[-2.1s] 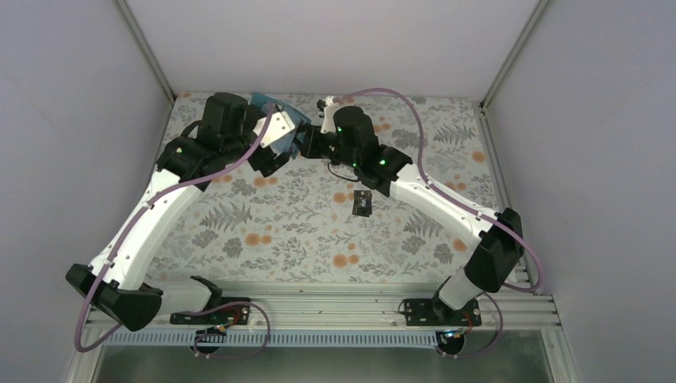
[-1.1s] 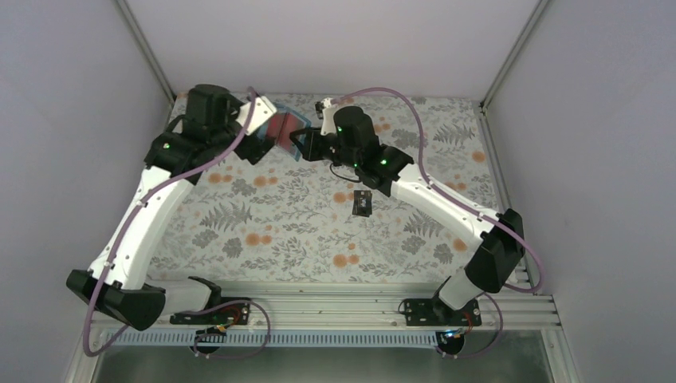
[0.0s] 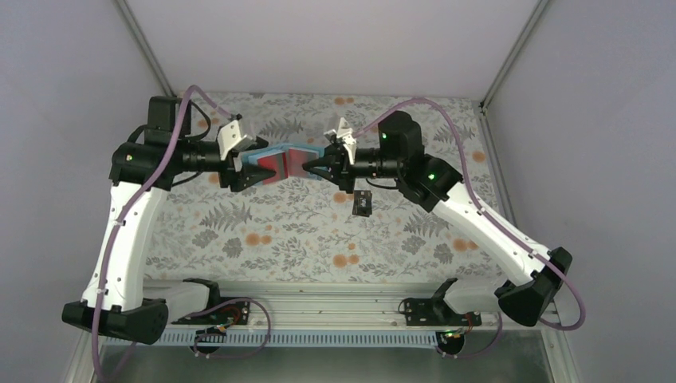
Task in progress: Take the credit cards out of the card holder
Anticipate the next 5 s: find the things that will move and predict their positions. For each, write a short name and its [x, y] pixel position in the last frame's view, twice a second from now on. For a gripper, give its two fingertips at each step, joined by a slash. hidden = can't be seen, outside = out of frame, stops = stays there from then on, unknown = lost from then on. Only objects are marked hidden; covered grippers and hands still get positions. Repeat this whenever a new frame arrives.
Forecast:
blue card holder: [285, 162] [287, 164] [286, 165] [284, 167] [282, 169] [282, 171] [282, 172] [283, 173] [284, 173] [282, 168] [262, 149]
red credit card: [271, 167] [274, 167] [275, 169] [275, 173] [275, 177] [275, 179] [275, 180] [282, 180] [289, 179] [308, 167] [368, 126]
red VIP credit card: [302, 162] [305, 164] [304, 163] [303, 162] [302, 162] [302, 167] [301, 170] [304, 171] [306, 171] [303, 166] [277, 145]
robot's left gripper: [267, 145]/[274, 172] [273, 168]/[274, 170] [271, 160]/[272, 162] [274, 175]/[274, 177] [274, 179]/[274, 181] [274, 180]/[274, 182] [275, 178]/[275, 188] [274, 181]/[274, 185] [274, 179]/[274, 184] [271, 169]/[271, 171] [250, 153]/[252, 154]
robot's right gripper: [304, 165]/[305, 162] [311, 165]/[314, 153] [314, 173]/[316, 153] [288, 184]/[288, 172] [297, 174]/[297, 163] [287, 184]/[286, 176] [286, 175]/[286, 174] [295, 176]/[295, 175] [301, 172]/[301, 171] [316, 161]/[316, 160] [394, 141]/[395, 141]

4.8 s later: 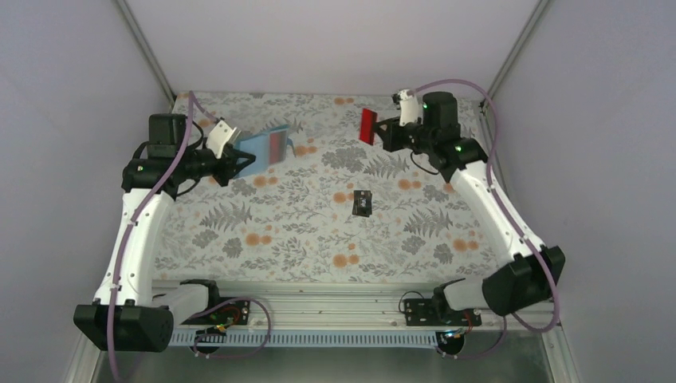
blue card holder: [262, 149] [262, 147] [262, 147] [263, 148] [271, 157] [280, 172] stops
red credit card: [368, 126] hidden [409, 206] [403, 203] stops
red VIP credit card: [278, 146] [276, 144] [277, 144] [279, 146] [289, 155] [300, 172] stops
robot's left gripper: [253, 156]/[254, 157] [250, 152]/[251, 153] [250, 153]/[252, 154] [251, 153]/[252, 154] [261, 162]/[262, 164] [265, 175]/[266, 177] stops
robot's right gripper: [374, 126]/[375, 126] [412, 181]/[413, 181] [400, 204]/[401, 203] [391, 201]/[397, 199] [348, 147]/[379, 143] [325, 166]/[334, 137] [315, 173]/[316, 155] [317, 175]/[318, 158] [315, 166]/[319, 148] [315, 170]/[320, 148] [315, 166]/[322, 143]

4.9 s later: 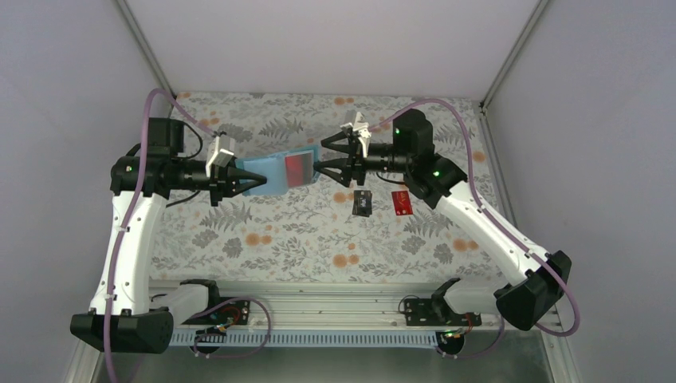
blue card holder: [278, 170] [278, 171] [278, 172] [278, 173] [279, 173] [278, 173] [277, 172] [273, 166] [270, 161] [261, 156] [258, 153]
red VIP credit card: [299, 168] [299, 170] [300, 172] [300, 173] [299, 173] [296, 173] [292, 172] [287, 167] [281, 162] [263, 155] [248, 151]
robot's left gripper: [265, 176]/[265, 178] [265, 176]/[265, 178] [265, 176]/[265, 178] [265, 176]/[265, 178] [265, 176]/[265, 178] [265, 177]/[265, 178] [265, 176]/[265, 178] [265, 174]/[265, 176] [263, 164]/[264, 166] [255, 150]/[269, 176] [246, 145]/[260, 161]
robot's right gripper: [315, 166]/[322, 143] [314, 169]/[321, 144] [307, 173]/[313, 146] [307, 180]/[311, 149] [318, 173]/[323, 144] [314, 172]/[319, 145] [307, 174]/[311, 147] [297, 181]/[296, 167] [286, 167]/[288, 161] [276, 150]/[278, 148] [267, 150]/[270, 148]

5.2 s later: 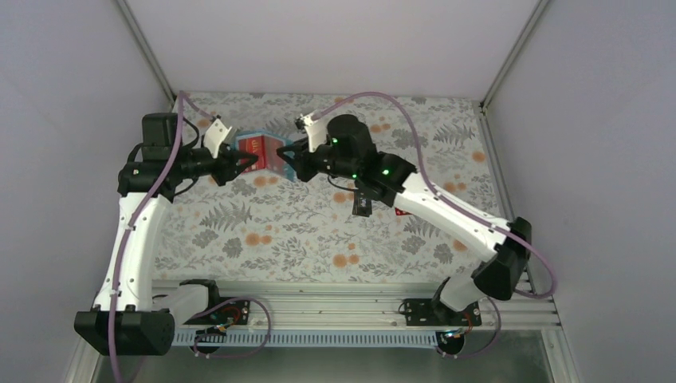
blue card holder: [264, 154] [271, 157] [269, 154] [265, 151] [269, 163] [269, 166] [270, 168] stops
red VIP credit card: [251, 153] [257, 156] [255, 154] [254, 154] [258, 168] [258, 171] [260, 174] [264, 178] [270, 178] stops
robot's left gripper: [250, 150]/[256, 157] [261, 171]/[261, 174] [253, 156]/[254, 158] [258, 159]/[259, 161] [261, 174]/[261, 176] stops
robot's right gripper: [279, 150]/[281, 149] [295, 162]/[297, 157] [317, 142]/[328, 126] [272, 174]/[275, 163] [274, 173]/[274, 163] [269, 178]/[268, 174] [270, 179]/[270, 175] [274, 176]/[274, 175] [282, 177]/[281, 175] stops

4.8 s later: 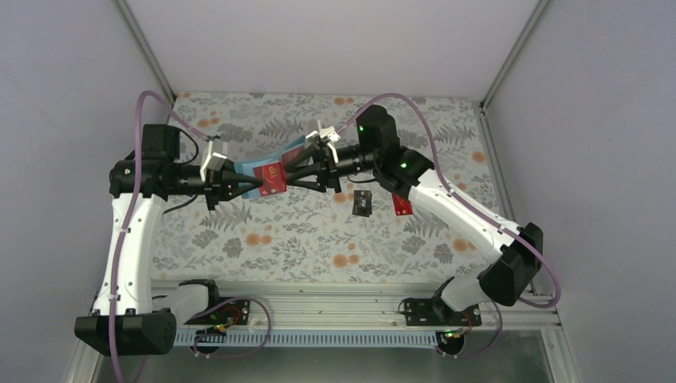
blue card holder: [274, 170] [274, 171] [274, 171] [274, 171] [275, 171] [276, 171] [276, 170] [272, 164] [268, 159] [266, 156] [263, 154]
red VIP credit card: [270, 179] [269, 179] [271, 178] [273, 178] [274, 179] [280, 176] [281, 176] [328, 157] [367, 152] [383, 175] [399, 198]
robot's left gripper: [262, 179]/[262, 181] [261, 179]/[262, 181] [261, 179]/[261, 181] [262, 179]/[262, 181] [262, 181]/[261, 183] [261, 180]/[261, 182] [261, 180]/[261, 182] [260, 176]/[260, 178] [250, 159]/[251, 160] stops
robot's right gripper: [287, 181]/[286, 169] [283, 180]/[283, 176] [281, 179]/[281, 178] [286, 177]/[286, 175] [287, 178]/[287, 175] [292, 175]/[292, 174] [294, 178]/[293, 172] [310, 162]/[310, 161] [378, 171]/[379, 171] [399, 194]/[400, 194] [401, 201]/[402, 202]

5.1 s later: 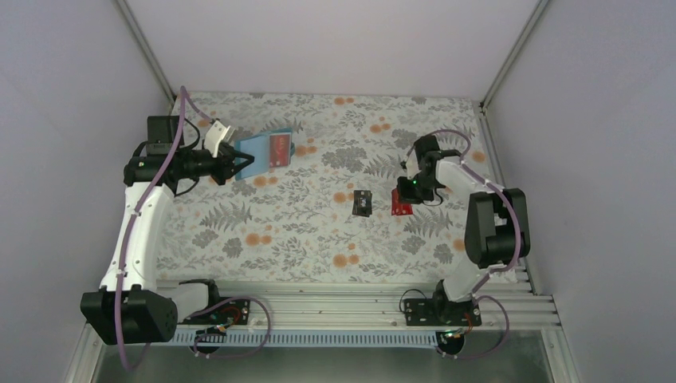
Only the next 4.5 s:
blue card holder: [263, 153] [263, 153] [263, 153] [270, 158] [273, 164] [275, 170] [276, 172] [268, 162] [264, 158] [252, 153]
robot's left gripper: [251, 157]/[252, 158] [251, 157]/[252, 158] [251, 157]/[252, 158] [255, 161]/[256, 162] [260, 171]/[261, 172] [261, 177]/[261, 179] [257, 158]/[260, 180] [255, 155]/[263, 184] [254, 154]/[264, 181] [245, 152]/[261, 172]
robot's right gripper: [401, 201]/[402, 201] [402, 202]/[403, 202] [405, 200]/[408, 200] [397, 177]/[414, 177] [308, 167]/[319, 144] [306, 173]/[314, 151] [305, 174]/[305, 172] [292, 161]/[293, 159] [289, 159]/[290, 157] [269, 157]/[271, 156]

